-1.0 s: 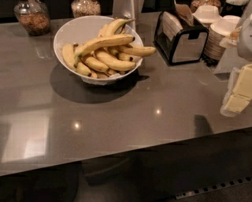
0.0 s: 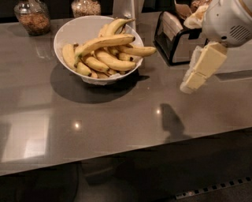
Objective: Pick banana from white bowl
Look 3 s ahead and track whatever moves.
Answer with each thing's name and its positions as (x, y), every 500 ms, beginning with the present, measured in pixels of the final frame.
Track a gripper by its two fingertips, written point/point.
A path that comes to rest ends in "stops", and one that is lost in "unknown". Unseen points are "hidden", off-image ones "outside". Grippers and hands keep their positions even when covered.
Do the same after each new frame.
robot gripper with cream fingers: (187, 91)/(185, 83) (155, 72)/(154, 64) (130, 59)/(129, 51) (115, 54)/(116, 47) (108, 56)/(109, 48) (103, 58)/(105, 50) (102, 60)/(103, 51)

